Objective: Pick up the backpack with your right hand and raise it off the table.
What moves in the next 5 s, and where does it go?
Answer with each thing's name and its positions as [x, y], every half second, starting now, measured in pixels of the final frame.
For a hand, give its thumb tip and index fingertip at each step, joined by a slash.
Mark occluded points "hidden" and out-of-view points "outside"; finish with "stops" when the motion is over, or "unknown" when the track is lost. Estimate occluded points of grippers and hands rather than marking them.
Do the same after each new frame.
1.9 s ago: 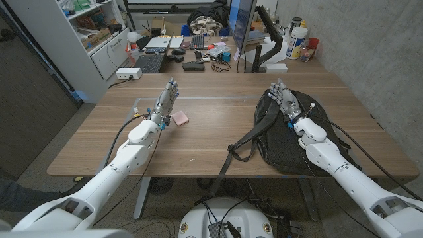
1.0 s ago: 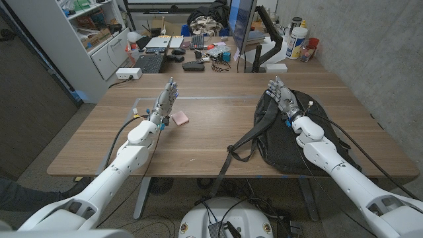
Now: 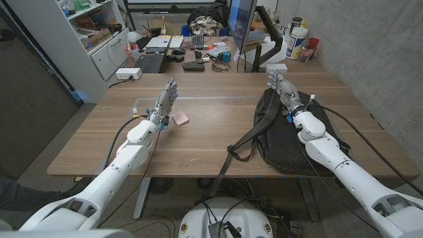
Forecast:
right robot hand: [276, 69]/[270, 73] [275, 66]/[270, 70] [274, 65]/[269, 68] [272, 65]/[268, 67] [271, 66]/[267, 66] [270, 66]/[267, 66] [268, 67]/[266, 65] [266, 68]/[266, 65] [264, 69]/[265, 65] stops

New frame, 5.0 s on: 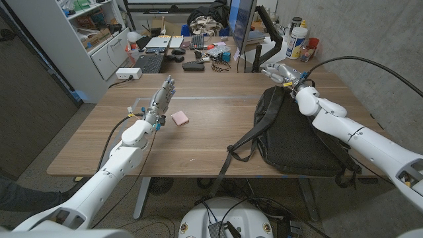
right robot hand: [262, 71]/[266, 65] [262, 72]/[266, 65] [265, 73]/[266, 66] [266, 75]/[266, 67] [266, 77]/[266, 67] [267, 80]/[268, 69] [269, 83]/[273, 72] [270, 87]/[274, 76] [271, 92]/[275, 82] [274, 96]/[276, 87] [275, 95]/[273, 90]

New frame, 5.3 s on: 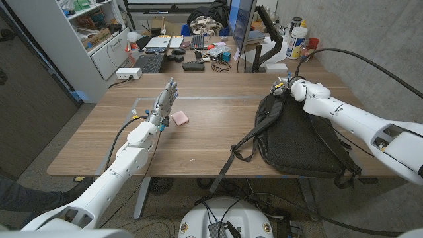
black backpack: [299, 134] [299, 133] [298, 132] [298, 129] [298, 124] [298, 118] [299, 109] [301, 98] [304, 81] [307, 66] [312, 54]
left robot hand: [172, 78]/[175, 83] [172, 77]/[175, 82] [172, 77]/[175, 82] [173, 76]/[177, 81] [174, 76]/[178, 80] [175, 75]/[179, 79] [176, 73]/[181, 77] stops
right robot hand: [274, 94]/[272, 90] [274, 92]/[271, 89] [274, 90]/[270, 88] [277, 85]/[272, 83] [282, 76]/[276, 74] [287, 66]/[281, 63] [294, 54]/[287, 51] [301, 40]/[295, 36] [312, 26]/[305, 20] [324, 10]/[317, 7] [331, 1]/[324, 0]

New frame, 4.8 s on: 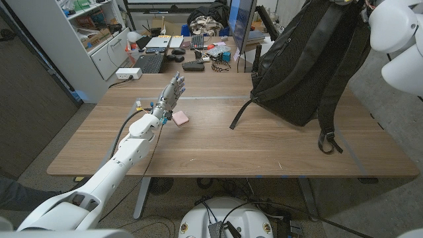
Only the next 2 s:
black backpack: [309, 58] [316, 48] [316, 42] [312, 41] [310, 39]

